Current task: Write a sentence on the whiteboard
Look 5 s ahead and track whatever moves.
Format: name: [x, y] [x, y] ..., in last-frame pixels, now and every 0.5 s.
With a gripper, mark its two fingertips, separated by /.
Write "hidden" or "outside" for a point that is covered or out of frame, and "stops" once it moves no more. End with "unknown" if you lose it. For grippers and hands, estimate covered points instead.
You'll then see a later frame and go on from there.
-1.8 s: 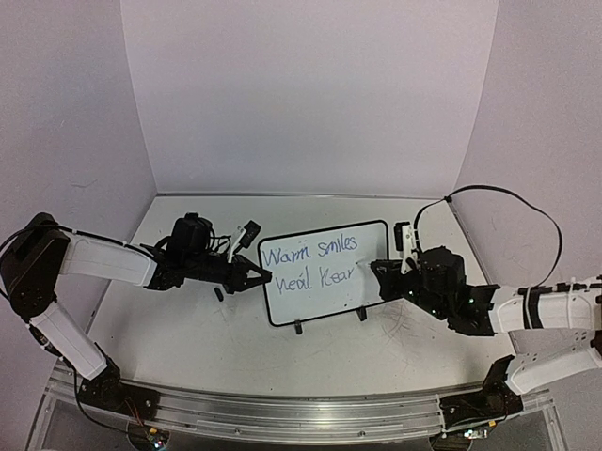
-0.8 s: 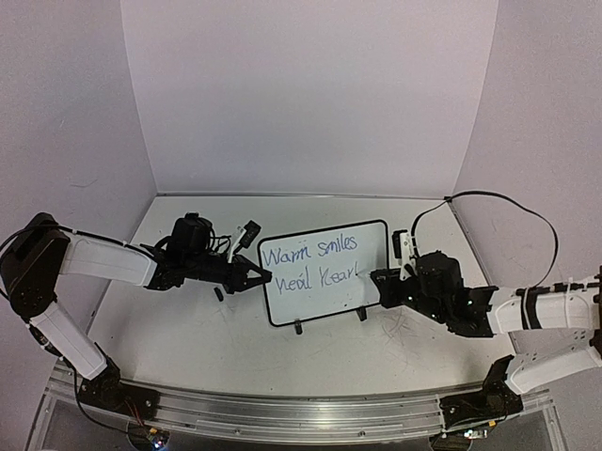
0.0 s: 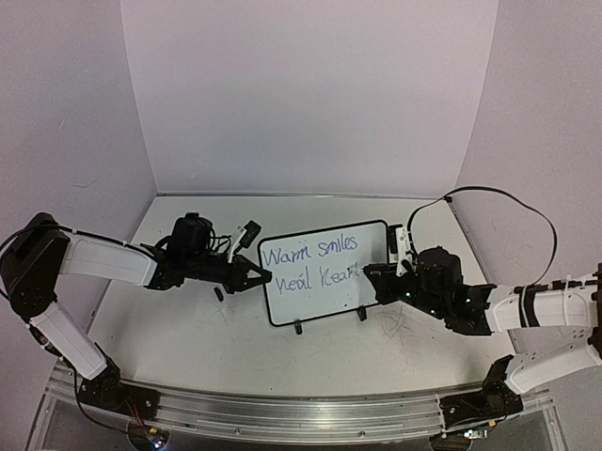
white marker pen: [373, 269] [377, 266] [385, 262] [389, 263] [388, 265] [385, 269] [386, 271] [384, 274] [388, 272] stops
robot's right gripper: [366, 269]/[369, 268] [370, 264]/[373, 264] [384, 258]/[386, 257] [382, 263]/[384, 263] [382, 266]/[384, 265] [377, 268]/[380, 268] [380, 270]/[382, 269] [379, 274]/[382, 274] [379, 271]/[382, 271] [383, 276]/[385, 276] [383, 275]/[386, 275]

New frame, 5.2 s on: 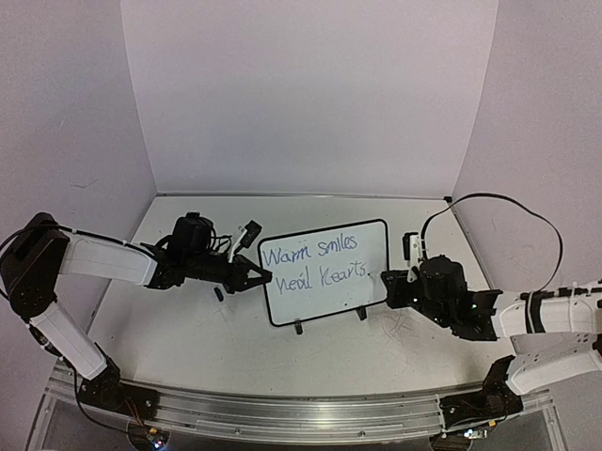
white marker pen: [390, 275] [401, 258] [409, 244] [405, 242] [402, 239] [381, 243] [291, 238] [270, 224] [258, 213] [254, 214] [256, 219]
dark blue marker cap: [218, 294] [218, 294] [218, 294] [218, 294] [218, 294] [211, 292] [233, 215] [233, 205] [231, 201] stops
robot's left gripper: [268, 277]/[269, 277] [267, 276]/[268, 277] [235, 255]/[249, 262] [207, 275]/[228, 269] [211, 293]/[224, 291] [210, 292]/[213, 291] [229, 204]/[231, 201] [228, 204]/[229, 200] [227, 199]/[228, 195] stops
robot's right gripper: [384, 274]/[386, 274] [404, 251]/[407, 251] [405, 241]/[408, 240] [395, 241]/[397, 240] [399, 237]/[401, 236] [382, 243]/[384, 242] [286, 236]/[289, 234] [263, 211]/[266, 210] [256, 211]/[259, 209] [252, 213]/[255, 212] [253, 220]/[256, 218]

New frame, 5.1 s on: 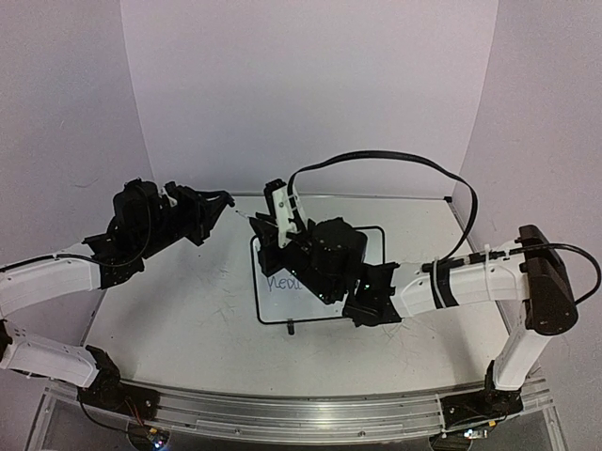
white marker pen: [257, 221] [255, 215] [253, 211] [252, 213] [251, 214] [245, 214] [230, 213] [260, 198] [326, 164] [327, 177] [318, 197]
dark blue marker cap: [230, 200] [230, 200] [229, 199] [229, 199] [229, 198] [228, 195] [219, 191] [243, 180] [299, 153] [298, 169] [289, 193]
robot's left gripper: [225, 199]/[225, 195] [226, 199]/[226, 195] [226, 198]/[226, 194] [225, 198]/[225, 194] [225, 197]/[225, 193] [224, 196]/[224, 192] [217, 195]/[217, 191] [224, 204]/[225, 180] [251, 192]/[257, 169] [286, 199]/[285, 190] [288, 200]/[287, 197]
robot's right gripper: [253, 220]/[256, 218] [252, 215]/[255, 214] [248, 210]/[252, 208] [249, 213]/[252, 212] [248, 213]/[252, 212] [241, 208]/[245, 206] [226, 206]/[229, 204] [247, 197]/[250, 196] [331, 159]/[333, 158] [319, 194]/[320, 192] [316, 204]/[316, 202]

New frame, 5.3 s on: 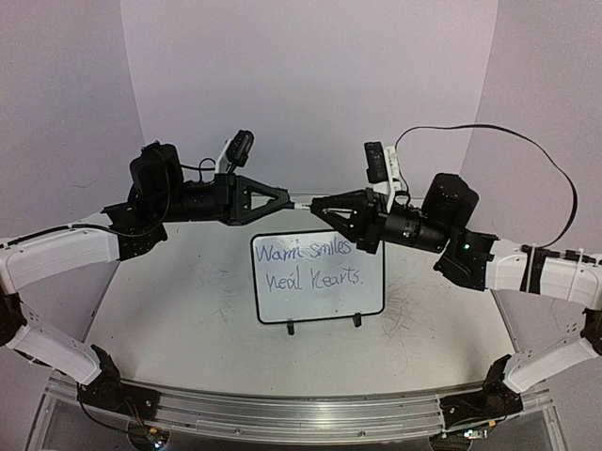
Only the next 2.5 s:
white marker pen: [313, 208] [314, 202] [284, 198] [209, 196] [204, 285] [203, 296]
dark blue marker cap: [284, 205] [283, 198] [255, 194] [188, 194] [185, 282] [183, 302]
robot's left gripper: [289, 201]/[289, 199] [285, 172]/[285, 171] [246, 175]/[247, 174] [189, 163]/[191, 161] [185, 279]/[186, 276] [168, 305]/[181, 282]
robot's right gripper: [313, 207]/[313, 205] [303, 179]/[303, 178] [323, 206]/[338, 201] [365, 193]/[391, 186] [377, 197]/[405, 188] [391, 193]/[421, 187]

